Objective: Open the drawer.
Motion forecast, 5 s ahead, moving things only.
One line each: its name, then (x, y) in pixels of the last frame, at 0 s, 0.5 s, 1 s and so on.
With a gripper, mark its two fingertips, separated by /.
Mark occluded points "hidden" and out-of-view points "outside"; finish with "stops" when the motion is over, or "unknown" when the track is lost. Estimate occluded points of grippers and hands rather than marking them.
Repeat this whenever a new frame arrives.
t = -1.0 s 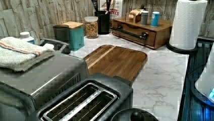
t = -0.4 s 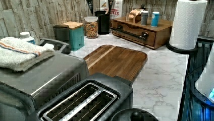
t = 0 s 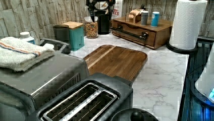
black robot gripper: (93, 22)/(110, 20) (104, 23)/(118, 21) (114, 23)/(127, 21) (118, 23)/(130, 21) (116, 26)/(128, 23) (116, 30)/(127, 25) (118, 33)/(128, 27) (117, 36)/(127, 30) (121, 39)/(130, 32) (121, 41)/(131, 35) (120, 44)/(130, 37)

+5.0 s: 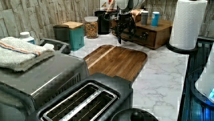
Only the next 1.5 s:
wooden drawer with black handle: (136, 33) (134, 34) (130, 35) (124, 37)
black robot gripper: (120, 44)/(130, 37) (118, 44)/(128, 38) (112, 46)/(123, 40) (104, 49)/(116, 43)

